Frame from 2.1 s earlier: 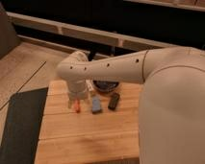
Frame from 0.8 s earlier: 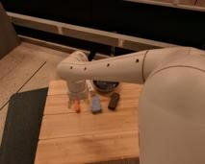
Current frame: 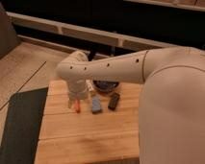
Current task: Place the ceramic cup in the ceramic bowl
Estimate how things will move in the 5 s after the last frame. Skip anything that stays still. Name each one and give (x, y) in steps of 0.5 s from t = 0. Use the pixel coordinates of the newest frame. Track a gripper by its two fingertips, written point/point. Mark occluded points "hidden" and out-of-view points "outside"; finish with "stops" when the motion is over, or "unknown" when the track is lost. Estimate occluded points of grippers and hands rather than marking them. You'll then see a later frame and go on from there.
robot's right gripper: (71, 108)/(91, 106) (72, 88)/(91, 84) (73, 76)/(91, 70) (75, 70)/(93, 63) (68, 62)/(84, 53) (66, 66)/(81, 60) (68, 69)/(82, 64) (68, 69)/(82, 64) (68, 72)/(82, 66) (70, 74)/(83, 68) (67, 79)/(80, 73)

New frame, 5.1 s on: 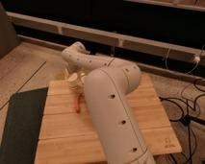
white ceramic cup: (72, 81) (72, 81) (72, 81) (70, 77) (72, 67) (83, 65) (97, 65) (103, 72) (104, 74) (105, 75) (105, 76)
robot's right gripper: (67, 80)/(80, 73) (68, 80)/(81, 74) (71, 80)/(79, 77) (74, 73)/(75, 73) (78, 63)/(79, 63) (93, 59)/(94, 59) (103, 66)/(104, 65) (108, 71)/(109, 71) (109, 73)/(110, 73) (107, 74)/(113, 75) (101, 75)/(117, 78)

